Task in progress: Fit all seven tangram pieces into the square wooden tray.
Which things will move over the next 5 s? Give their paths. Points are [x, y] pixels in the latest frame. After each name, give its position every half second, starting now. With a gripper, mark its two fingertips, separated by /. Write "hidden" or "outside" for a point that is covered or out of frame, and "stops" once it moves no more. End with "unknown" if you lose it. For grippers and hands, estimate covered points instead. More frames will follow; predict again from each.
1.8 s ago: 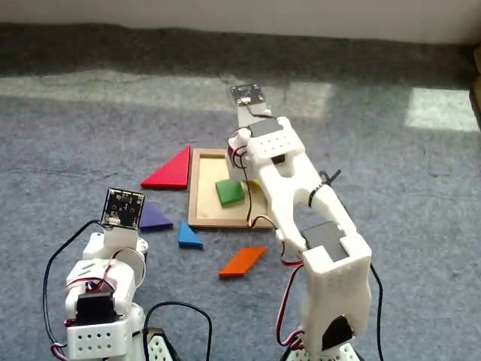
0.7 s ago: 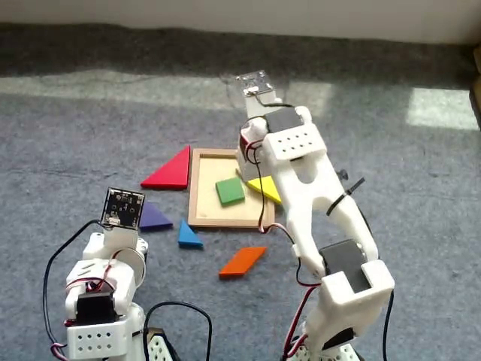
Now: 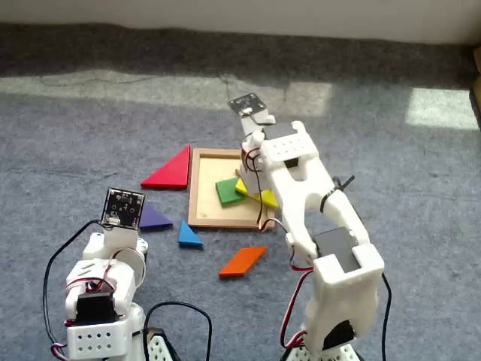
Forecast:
large yellow triangle: [261, 192] [246, 200] [234, 207] [234, 207] [235, 206] [236, 207] [242, 209] [246, 211] [244, 214] [240, 220] [237, 231]
green square: [230, 192] [230, 192] [230, 192] hidden [230, 192] [231, 191] [237, 190] [241, 189] [233, 192] [222, 202] [221, 207]
right gripper: [254, 187]/[260, 185] [245, 195]/[251, 192] [232, 200]/[238, 197] [213, 192]/[219, 189] [227, 180]/[233, 178] [219, 186]/[225, 184] [228, 182]/[234, 180] [235, 180]/[241, 178] [230, 180]/[236, 178] [208, 188]/[214, 186] [204, 186]/[210, 183]

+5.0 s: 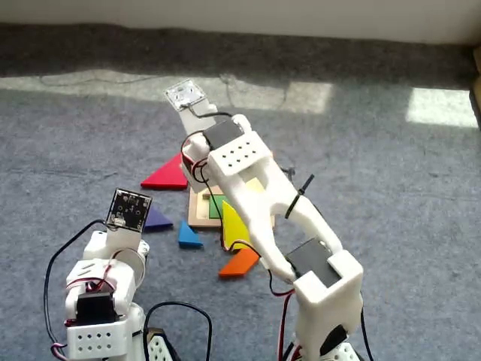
large yellow triangle: [237, 231] [238, 232] [243, 221] [254, 196] [257, 193] [256, 188] stops
green square: [221, 207] hidden [219, 206] [211, 205] stops
left gripper: [121, 254]/[129, 256] [121, 254]/[129, 256] [121, 254]/[129, 256] [121, 254]/[129, 256] [121, 254]/[129, 256] [121, 254]/[129, 256] [121, 254]/[129, 256] [121, 254]/[129, 256] [125, 250]/[132, 253] [143, 231]/[150, 234] [162, 212]/[168, 215]
right gripper: [204, 186]/[210, 183] [221, 225]/[227, 222] [228, 210]/[234, 207] [242, 184]/[248, 182] [250, 186]/[256, 184] [255, 174]/[261, 172] [289, 188]/[297, 187] [320, 221]/[328, 221] [343, 250]/[350, 251] [341, 252]/[349, 252] [340, 253]/[348, 254]

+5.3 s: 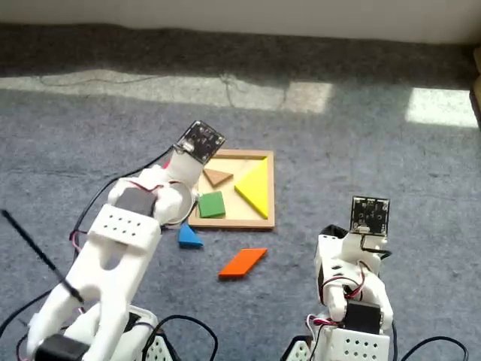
green square: [211, 205] [211, 205] [211, 205] [211, 205] [211, 205] [211, 205] [215, 198] [221, 194] stops
left gripper: [173, 200]/[179, 204] [194, 191]/[199, 195] [209, 183]/[214, 187] [216, 176]/[221, 180] [212, 181]/[217, 184] [199, 199]/[205, 203] [200, 202]/[205, 206] [208, 195]/[213, 199] [200, 182]/[205, 186] [213, 181]/[219, 185] [218, 187]/[223, 191]

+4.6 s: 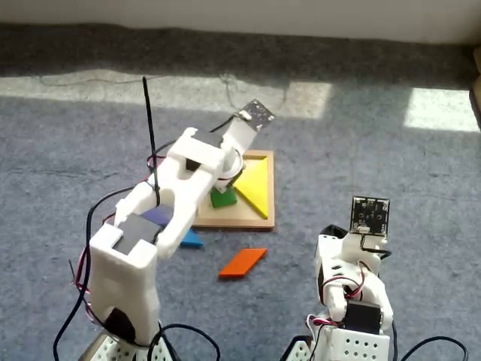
green square: [222, 193] [222, 194] [222, 195] hidden hidden hidden hidden hidden [213, 168] hidden hidden
left gripper: [217, 182]/[222, 186] [218, 189]/[223, 193] [219, 196]/[224, 199] [210, 190]/[215, 193] [214, 185]/[220, 189] [209, 183]/[214, 187] [219, 185]/[224, 190] [218, 182]/[224, 186] [198, 173]/[204, 176] [201, 173]/[207, 176] [209, 176]/[214, 179]

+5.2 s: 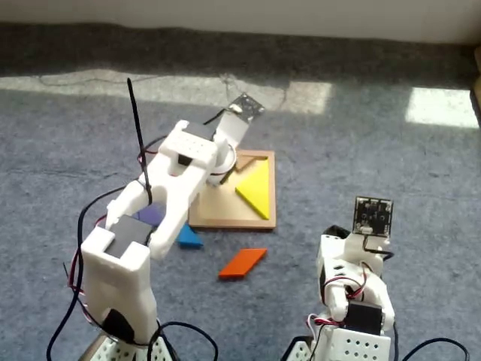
green square: hidden [214, 168] hidden hidden [239, 171] stops
small brown triangle: [240, 162] [240, 162] [255, 161] stops
large red triangle: hidden [172, 173] [172, 173] [172, 173] [172, 173] [172, 173] [172, 173] [172, 173] [172, 183] [172, 193] [177, 186]
left gripper: [209, 176]/[214, 180] [193, 174]/[199, 177] [219, 179]/[225, 183] [224, 184]/[229, 188] [184, 171]/[197, 177] [156, 164]/[188, 189] [155, 159]/[184, 181] [155, 160]/[185, 182] [159, 175]/[186, 197] [164, 190]/[186, 212] [166, 185]/[187, 207]

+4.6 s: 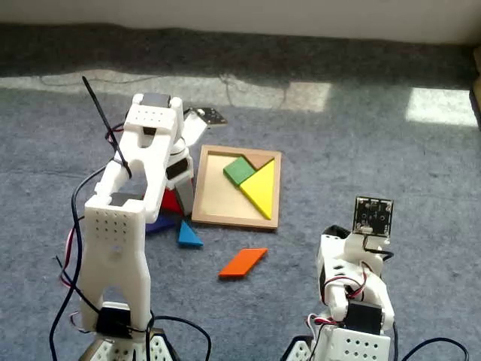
large red triangle: [172, 195] [178, 184] [184, 172] [202, 177] hidden hidden hidden [230, 209] stops
left gripper: [165, 193]/[186, 215] [167, 183]/[187, 205] [169, 174]/[187, 195] [182, 182]/[197, 202] [197, 199]/[210, 219] [208, 204]/[220, 225] [211, 205]/[225, 229] [206, 204]/[224, 231] [201, 198]/[222, 223] [194, 188]/[219, 204] [195, 184]/[220, 195]

